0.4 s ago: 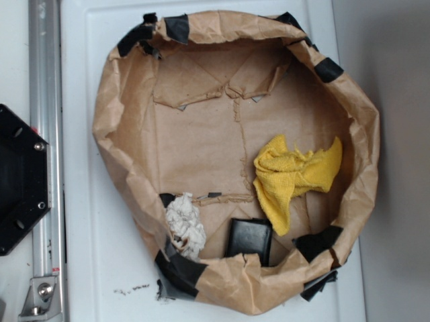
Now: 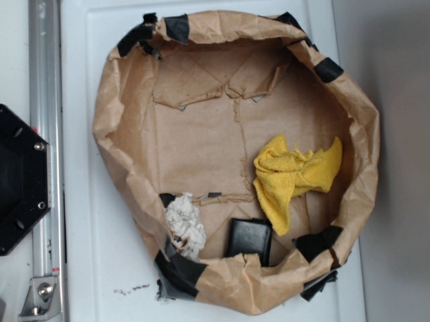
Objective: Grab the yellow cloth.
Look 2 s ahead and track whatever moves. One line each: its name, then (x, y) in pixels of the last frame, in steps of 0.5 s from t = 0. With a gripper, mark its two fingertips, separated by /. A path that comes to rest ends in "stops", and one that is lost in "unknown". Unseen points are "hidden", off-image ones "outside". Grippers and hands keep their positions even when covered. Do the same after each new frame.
black robot gripper: outside (168, 191)/(176, 151) (242, 189)/(251, 148) (257, 188)/(263, 153) (272, 186)/(275, 159)

